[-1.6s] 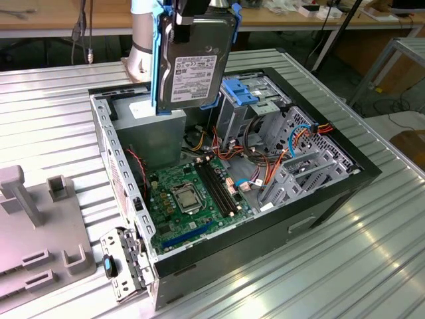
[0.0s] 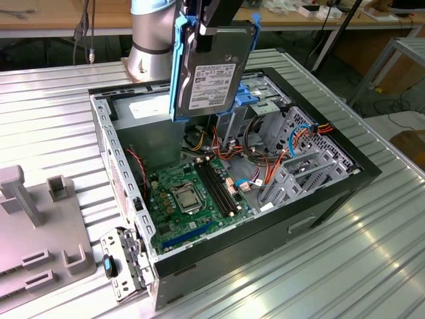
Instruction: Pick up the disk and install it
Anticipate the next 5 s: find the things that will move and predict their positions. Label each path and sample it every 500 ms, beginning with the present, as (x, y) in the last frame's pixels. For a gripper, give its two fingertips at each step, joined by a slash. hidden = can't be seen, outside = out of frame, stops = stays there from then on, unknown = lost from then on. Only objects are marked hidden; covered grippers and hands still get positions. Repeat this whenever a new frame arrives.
hard disk in blue caddy: (212, 69) (214, 72) (216, 74) (217, 76) (217, 76) (229, 75) (239, 77) (246, 84) (254, 91) (261, 98) (268, 104)
gripper: (197, 39)/(206, 50) (202, 44)/(210, 56) (203, 45)/(212, 57) (203, 45)/(212, 57) (203, 45)/(212, 57) (219, 44)/(228, 55) (233, 44)/(242, 55) (241, 53)/(252, 64) (247, 59)/(258, 71) (254, 67)/(265, 80) (260, 74)/(272, 86)

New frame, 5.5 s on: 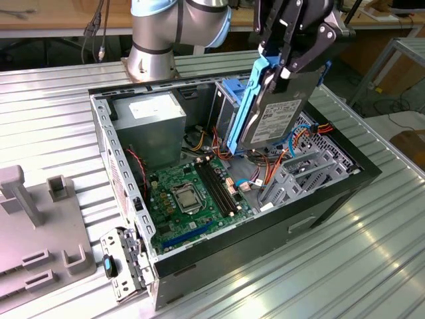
hard disk in blue caddy: (275, 107) (285, 106) (294, 108) (300, 112) (307, 115) (314, 117) (323, 123) (330, 129) (329, 131) stops
gripper: (269, 76)/(280, 88) (282, 75)/(294, 87) (291, 77)/(303, 89) (298, 82)/(311, 95) (305, 84)/(318, 96) (314, 88)/(326, 100) (321, 91)/(333, 103) (332, 100)/(344, 112) (331, 102)/(343, 114) (330, 104)/(342, 116) (329, 105)/(341, 117)

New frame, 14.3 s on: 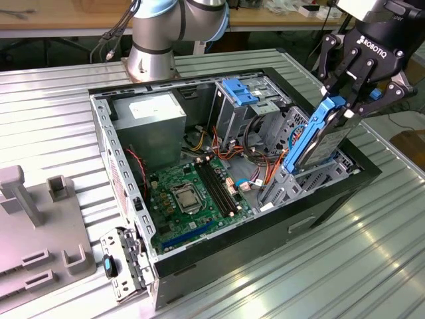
gripper: (326, 109)/(338, 121) (325, 110)/(337, 122) (324, 112)/(336, 124) (324, 112)/(336, 124) (327, 108)/(339, 120) (327, 108)/(339, 120) (326, 109)/(338, 121) (325, 111)/(337, 123) (324, 112)/(336, 124) (323, 114)/(335, 125) (321, 116)/(333, 128)

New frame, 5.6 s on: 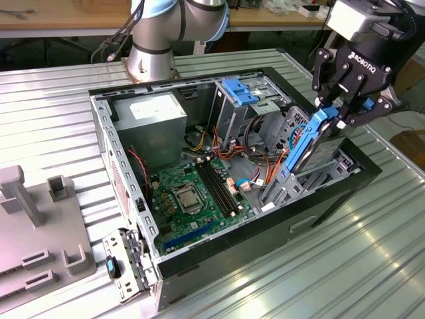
hard disk in blue caddy: (321, 145) (319, 147) (318, 149) (317, 151) (316, 153) (315, 155) (313, 157) (312, 159) (311, 161) (310, 163) (308, 165)
gripper: (319, 119)/(330, 131) (317, 122)/(328, 134) (315, 125)/(326, 136) (313, 127)/(324, 138) (312, 129)/(322, 141) (310, 132)/(320, 143) (308, 134)/(319, 145) (307, 137)/(317, 148) (305, 139)/(315, 150) (303, 142)/(313, 153) (302, 144)/(312, 155)

